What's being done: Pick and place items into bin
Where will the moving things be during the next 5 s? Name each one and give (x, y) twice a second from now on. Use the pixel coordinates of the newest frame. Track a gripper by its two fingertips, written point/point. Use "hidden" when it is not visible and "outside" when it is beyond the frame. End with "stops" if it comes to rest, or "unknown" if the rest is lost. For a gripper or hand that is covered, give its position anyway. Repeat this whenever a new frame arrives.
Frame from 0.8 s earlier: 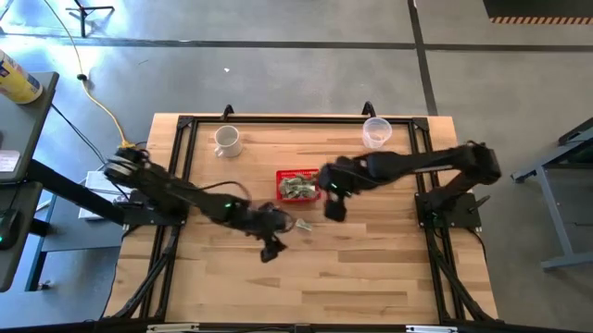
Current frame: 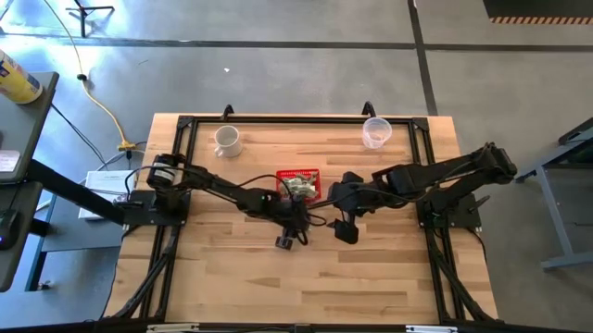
robot's left gripper: (307, 222)/(304, 232) (305, 224)/(302, 232) (294, 221)/(294, 222) (300, 185)/(300, 186) (290, 180)/(293, 197) (266, 207)/(271, 231) (259, 203)/(260, 229) (250, 176)/(244, 195) (228, 171)/(227, 186) (229, 196)/(227, 208) (229, 196)/(227, 208)
robot's right gripper: (327, 225)/(331, 203) (327, 225)/(331, 203) (326, 225)/(330, 203) (325, 225)/(329, 203) (324, 225)/(328, 203) (322, 216)/(319, 191) (313, 228)/(311, 204) (356, 186)/(355, 169) (369, 192)/(370, 178) (366, 197)/(369, 183) (366, 197)/(369, 183)

